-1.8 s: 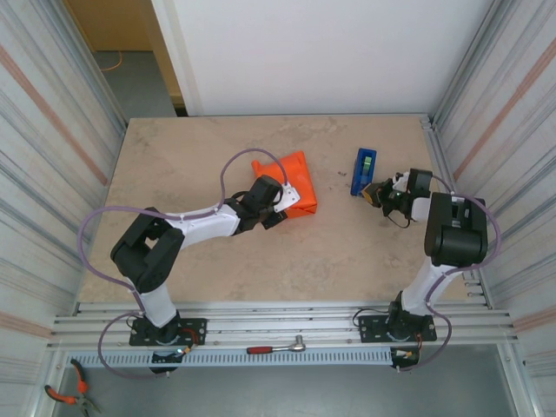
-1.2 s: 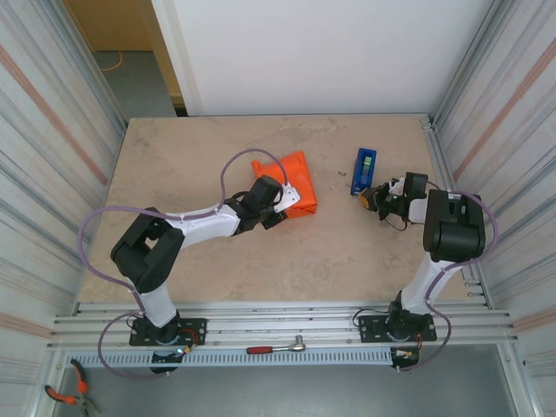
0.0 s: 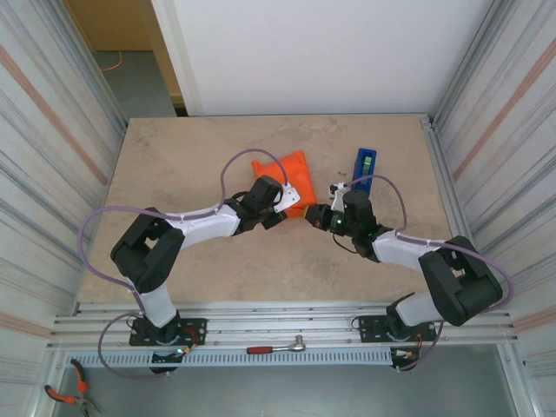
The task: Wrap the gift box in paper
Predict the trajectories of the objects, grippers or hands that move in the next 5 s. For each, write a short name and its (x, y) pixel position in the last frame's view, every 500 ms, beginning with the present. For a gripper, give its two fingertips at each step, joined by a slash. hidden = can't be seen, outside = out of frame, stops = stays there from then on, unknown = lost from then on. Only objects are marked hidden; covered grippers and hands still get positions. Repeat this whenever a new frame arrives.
robot's right gripper: (304, 210)/(304, 210) (297, 211)/(297, 212) (294, 210)/(294, 210) (294, 208)/(294, 208) (294, 204)/(297, 205) (295, 204)/(300, 206) (294, 201)/(303, 205) (302, 203)/(310, 208) (306, 206)/(311, 208) (300, 213)/(302, 214) (298, 211)/(299, 211)

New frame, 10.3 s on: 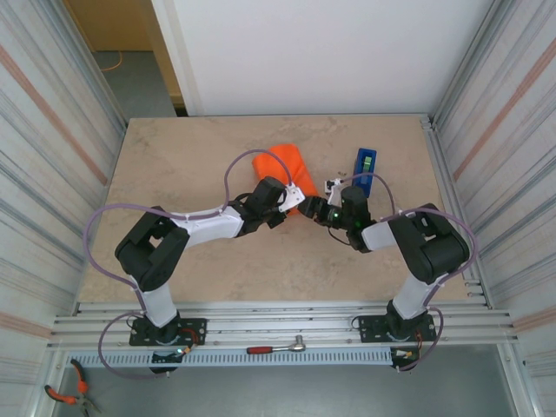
orange paper-wrapped gift box: (286, 183) (286, 183) (286, 183) (286, 183) (286, 183) (285, 184) (284, 186) (283, 187) (283, 187) (283, 187) (281, 194)
robot's left gripper: (281, 200)/(285, 207) (281, 200)/(285, 207) (281, 200)/(285, 207) (281, 200)/(285, 207) (281, 200)/(285, 207) (280, 199)/(287, 211) (264, 184)/(278, 198) (234, 174)/(254, 178) (235, 185)/(254, 180) (242, 184)/(260, 177) (248, 193)/(265, 188)
robot's right gripper: (296, 202)/(303, 206) (298, 214)/(299, 214) (294, 212)/(295, 212) (295, 204)/(296, 204) (297, 202)/(297, 202) (297, 201)/(298, 201) (302, 206)/(303, 206) (292, 211)/(292, 211) (304, 190)/(313, 193) (303, 178)/(314, 183) (299, 207)/(311, 210)

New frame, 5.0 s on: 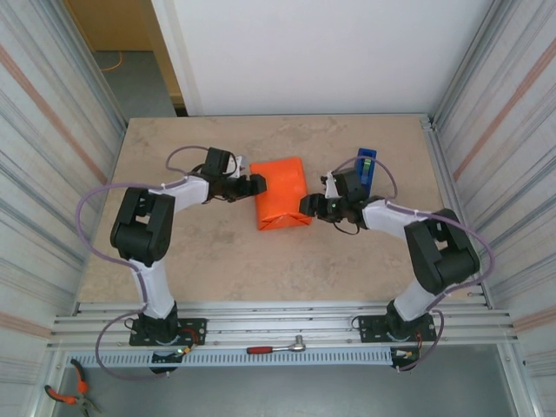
orange paper-wrapped gift box: (281, 194) (281, 195) (281, 195) (281, 195) (281, 195) (280, 197) (275, 189) (275, 198) (274, 203) (274, 206) (274, 210)
robot's left gripper: (248, 193)/(265, 188) (239, 185)/(257, 181) (236, 176)/(254, 172) (240, 172)/(258, 166) (247, 177)/(262, 168) (262, 171)/(264, 170) (263, 154)/(264, 154) (261, 175)/(262, 175) (250, 173)/(261, 176) (232, 182)/(256, 188) (241, 194)/(266, 201)
robot's right gripper: (299, 207)/(311, 210) (289, 196)/(295, 197) (280, 206)/(283, 207) (296, 173)/(307, 178) (294, 190)/(306, 196) (293, 191)/(305, 197) (307, 166)/(323, 174) (294, 180)/(315, 185) (290, 187)/(311, 190) (291, 192)/(310, 195) (290, 200)/(310, 202)

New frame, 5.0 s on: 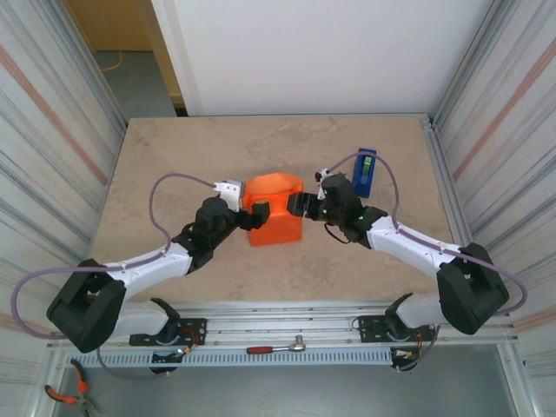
robot's left gripper: (240, 194)/(266, 201) (239, 190)/(262, 194) (234, 191)/(257, 195) (247, 188)/(260, 191) (249, 188)/(258, 190) (248, 188)/(257, 190) (251, 188)/(254, 188) (252, 187)/(254, 187) (225, 175)/(246, 178) (237, 196)/(257, 199) (240, 190)/(256, 191)
robot's right gripper: (290, 200)/(310, 202) (288, 192)/(312, 192) (284, 194)/(304, 193) (285, 197)/(305, 196) (291, 192)/(316, 191) (287, 200)/(308, 199) (289, 198)/(300, 197) (294, 193)/(298, 193) (295, 193)/(298, 193) (297, 193)/(298, 193) (291, 195)/(308, 194)

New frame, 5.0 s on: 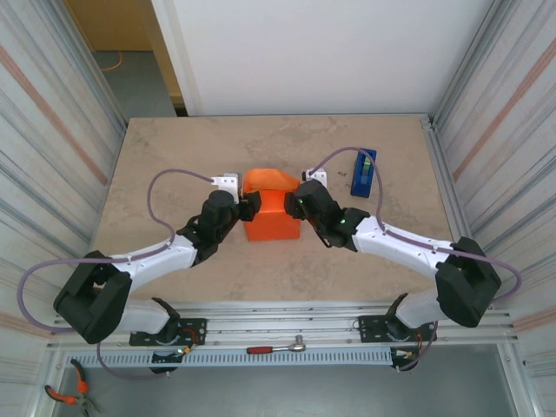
robot's left gripper: (240, 190)/(256, 191) (241, 190)/(256, 191) (242, 190)/(256, 191) (244, 189)/(256, 191) (244, 189)/(256, 191) (241, 190)/(257, 192) (231, 185)/(250, 188) (243, 182)/(253, 184) (232, 180)/(250, 181) (240, 190)/(260, 192) (240, 188)/(259, 189)
robot's right gripper: (291, 195)/(308, 195) (288, 192)/(305, 191) (289, 193)/(302, 191) (289, 186)/(310, 185) (291, 189)/(292, 189) (278, 194)/(279, 194) (278, 193)/(278, 193) (278, 193)/(278, 193) (278, 193)/(278, 193) (278, 193)/(278, 193) (285, 190)/(286, 190)

